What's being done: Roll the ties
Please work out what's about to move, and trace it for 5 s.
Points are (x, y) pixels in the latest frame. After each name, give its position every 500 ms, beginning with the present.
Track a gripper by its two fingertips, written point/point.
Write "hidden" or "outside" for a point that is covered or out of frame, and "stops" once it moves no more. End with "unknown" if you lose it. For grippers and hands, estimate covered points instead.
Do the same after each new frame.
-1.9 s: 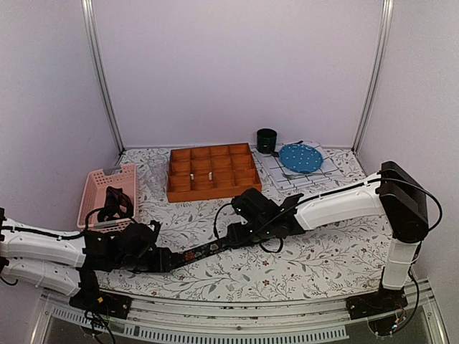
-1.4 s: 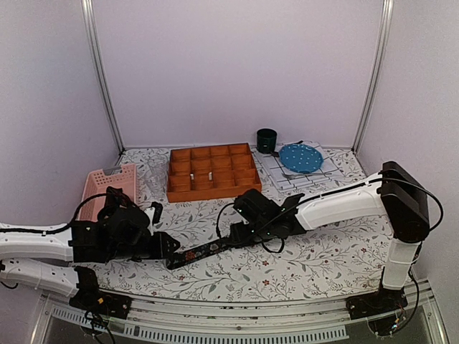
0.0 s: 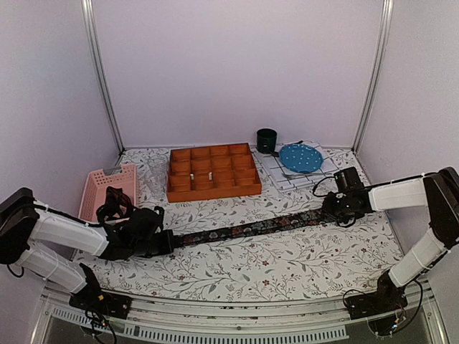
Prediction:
dark floral tie: (269, 226) (281, 220) stops
robot's left gripper: (176, 243)/(176, 243) (192, 230)/(193, 230) (193, 234)/(196, 234) (187, 226)/(202, 228) (195, 219)/(195, 219) (187, 231)/(187, 231) (180, 229)/(184, 229) (175, 213)/(195, 213) (166, 209)/(190, 208) (163, 212)/(186, 210) (156, 217)/(178, 213)
robot's right gripper: (322, 208)/(329, 213) (336, 212)/(341, 216) (326, 192)/(335, 198) (278, 202)/(286, 205) (275, 210)/(281, 212) (269, 214)/(276, 216) (276, 202)/(285, 205) (295, 182)/(308, 190) (286, 179)/(304, 187) (268, 191)/(283, 196) (255, 206)/(269, 211)

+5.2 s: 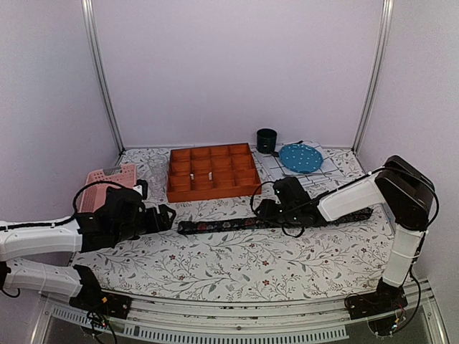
robot's left gripper: (153, 218)/(175, 213) (153, 229)/(175, 224) (170, 228)/(190, 223) (176, 231)/(188, 226) (182, 232)/(186, 231) (184, 235)/(184, 235) (186, 231)/(186, 231) (184, 232)/(185, 232) (175, 239)/(189, 235) (163, 229)/(182, 221) (155, 227)/(176, 218)
robot's right gripper: (256, 211)/(270, 216) (259, 217)/(272, 222) (255, 215)/(270, 219) (244, 207)/(259, 210) (246, 207)/(261, 210) (260, 216)/(275, 218) (267, 225)/(282, 227) (229, 208)/(237, 209) (216, 215)/(224, 217) (205, 205)/(215, 206) (214, 217)/(225, 218)

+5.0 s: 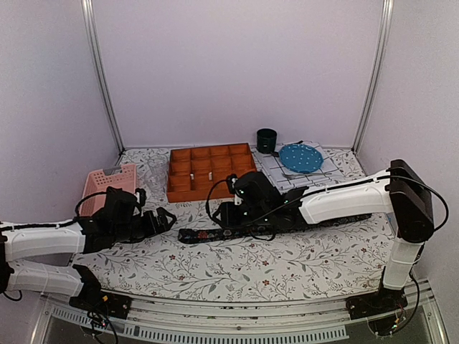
robot's left gripper: (155, 228)/(176, 219) (164, 232)/(184, 222) (180, 238)/(192, 230) (185, 239)/(190, 235) (185, 240)/(186, 240) (178, 240)/(183, 237) (175, 242)/(184, 238) (178, 241)/(182, 239) (175, 243)/(185, 238) (181, 239)/(181, 239) (172, 227)/(173, 226)
robot's right gripper: (214, 216)/(224, 217) (214, 217)/(225, 217) (217, 221)/(227, 221) (217, 222)/(227, 223) (204, 218)/(210, 218) (203, 233)/(203, 233) (203, 236)/(203, 236) (204, 241)/(204, 241) (204, 242)/(204, 242) (203, 242)/(204, 242) (197, 231)/(207, 232)

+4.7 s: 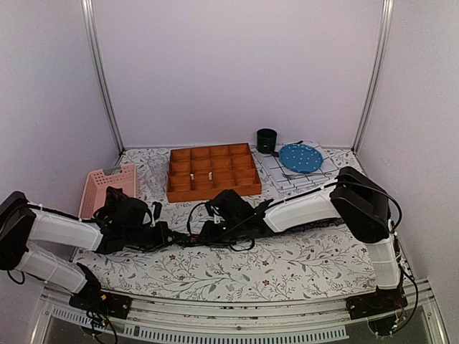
robot's left gripper: (178, 238)/(179, 238) (163, 226)/(163, 226) (168, 226)/(168, 226) (179, 226)/(179, 226) (190, 232)/(191, 232) (195, 232)/(200, 234) (195, 231)/(206, 235) (194, 222)/(212, 227) (175, 221)/(192, 222) (167, 226)/(184, 222) (169, 228)/(186, 223)
robot's right gripper: (198, 240)/(205, 241) (206, 206)/(215, 208) (242, 205)/(247, 206) (241, 212)/(245, 213) (241, 218)/(245, 219) (241, 218)/(245, 219) (241, 218)/(245, 219) (241, 218)/(247, 220) (225, 203)/(231, 204) (192, 227)/(193, 227) (196, 231)/(196, 231)

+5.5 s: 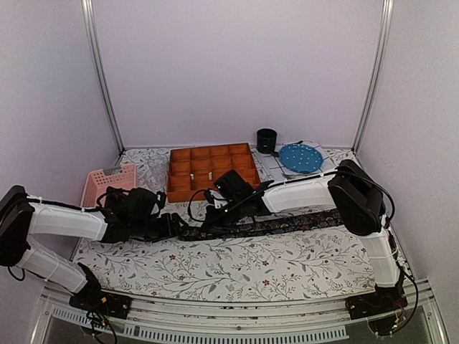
robot's left gripper: (172, 232)/(188, 227) (176, 234)/(190, 229) (176, 236)/(188, 232) (185, 234)/(187, 233) (185, 234)/(185, 234) (181, 235)/(181, 235) (180, 234)/(181, 234) (181, 232)/(181, 231) (184, 225)/(185, 225) (193, 225)/(194, 225) (186, 222)/(187, 222)

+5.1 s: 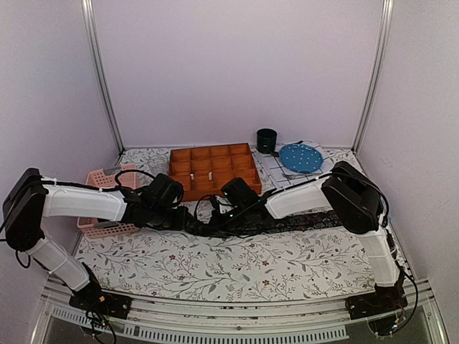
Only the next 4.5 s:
robot's right gripper: (205, 234)/(206, 234) (209, 232)/(210, 232) (224, 207)/(227, 208) (224, 210)/(226, 211) (206, 222)/(207, 222) (201, 228)/(201, 228) (196, 228)/(196, 228) (197, 227)/(197, 227) (205, 227)/(206, 228) (211, 216)/(213, 217)

